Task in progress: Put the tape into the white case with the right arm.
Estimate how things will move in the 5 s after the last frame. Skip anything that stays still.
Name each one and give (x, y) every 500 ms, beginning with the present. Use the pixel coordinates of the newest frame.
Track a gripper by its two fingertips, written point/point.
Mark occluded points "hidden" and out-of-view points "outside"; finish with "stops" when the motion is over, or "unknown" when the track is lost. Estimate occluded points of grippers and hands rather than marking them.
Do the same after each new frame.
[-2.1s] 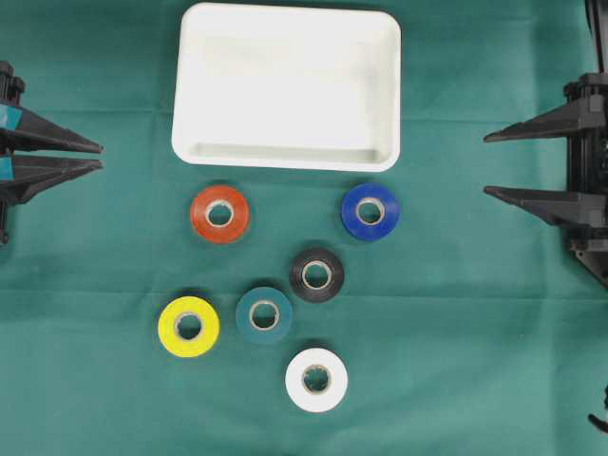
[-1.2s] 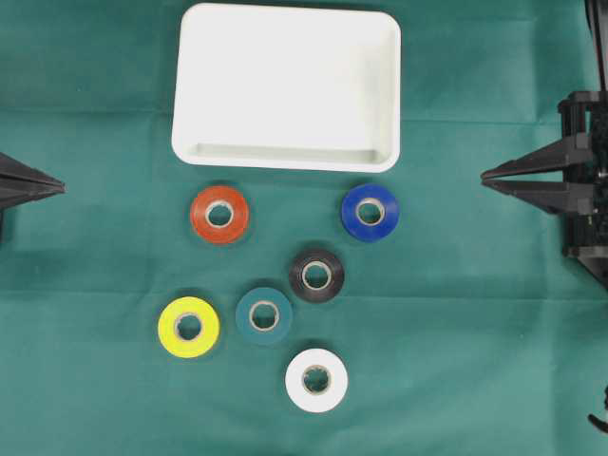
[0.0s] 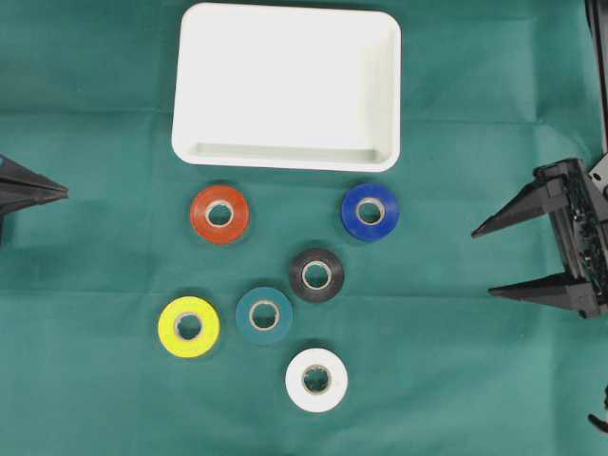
robot's right gripper: (499, 292)/(480, 237) (489, 297)/(471, 245) (434, 322)/(415, 271) (370, 362)/(349, 314) (341, 380)/(321, 332) (343, 380)/(329, 332) (337, 381)/(325, 334) (327, 385)/(315, 339) (319, 384)/(309, 338) (317, 369)/(312, 345) (316, 359)/(315, 351)

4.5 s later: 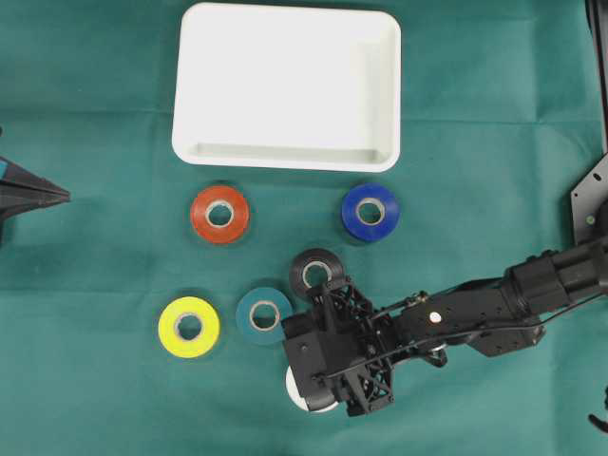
white tape roll: (316, 380) (314, 379) (312, 377) (296, 314) (285, 203) (289, 136) (283, 119) (280, 110) stops
robot's right gripper: (317, 369)/(312, 345) (316, 359)/(315, 351) (314, 359)/(313, 351) (297, 296)/(297, 289) (287, 179)/(289, 172) (298, 109)/(301, 102) (292, 102)/(297, 89) (299, 120)/(311, 86) (357, 150)/(366, 115) (435, 171)/(442, 135) (458, 199)/(462, 163)

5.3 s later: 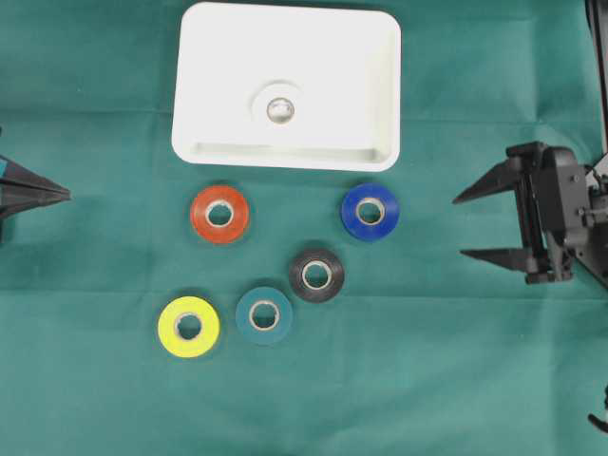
blue tape roll: (370, 212) (370, 212) (370, 212) (370, 212) (370, 212) (370, 212) (370, 212) (372, 211) (368, 186) (363, 158) (359, 129)
robot's right gripper: (468, 247)/(465, 210) (472, 259)/(467, 221) (422, 269)/(417, 232) (386, 264)/(382, 228) (384, 261)/(382, 225) (383, 254)/(382, 220) (384, 245)/(384, 224) (379, 236)/(379, 229) (364, 245)/(364, 238) (362, 224)/(362, 217) (359, 160)/(361, 153)

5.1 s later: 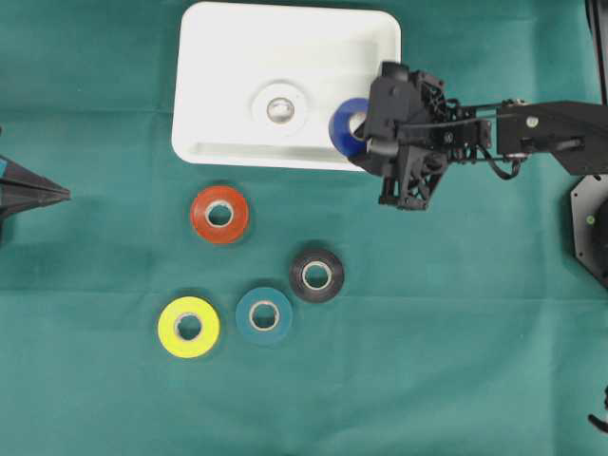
blue tape roll: (358, 126) (350, 127) (341, 127) stops
robot's right gripper: (359, 155)/(360, 148) (357, 149)/(360, 141) (356, 172)/(370, 123) (400, 175)/(412, 125) (461, 190)/(471, 139) (470, 225)/(471, 172) (473, 240)/(471, 187) (436, 242)/(434, 188) (347, 245)/(347, 191) (263, 262)/(263, 208) (223, 265)/(224, 211)

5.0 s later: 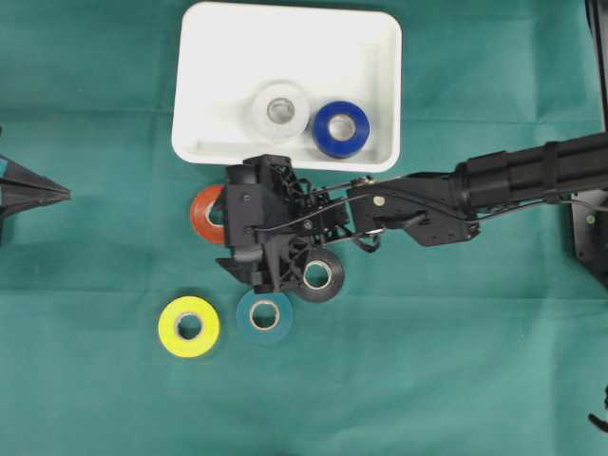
red tape roll: (219, 214) (219, 214) (219, 214) (219, 214) (219, 213) (216, 201) (213, 188) (214, 165) (222, 111) (225, 118) (225, 118)
robot's right gripper: (222, 264)/(224, 211) (222, 262)/(224, 211) (231, 258)/(234, 207) (223, 264)/(227, 214) (224, 247)/(225, 236) (225, 243)/(225, 237) (221, 240)/(221, 232) (216, 193)/(217, 186) (224, 140)/(226, 133) (219, 156)/(229, 106) (246, 159)/(256, 110)

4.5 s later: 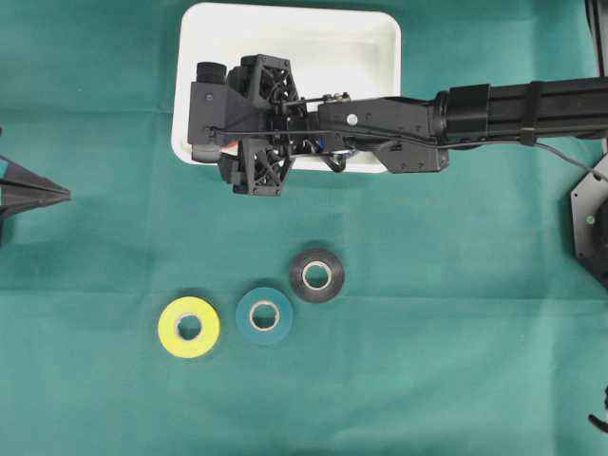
robot's right gripper: (219, 156)/(229, 106) (244, 159)/(253, 110) (332, 173)/(340, 124) (389, 193)/(395, 143) (444, 210)/(447, 160) (478, 214)/(481, 165) (486, 230)/(485, 181) (494, 263)/(485, 213) (476, 270)/(466, 224) (409, 300)/(395, 255) (346, 320)/(333, 275)

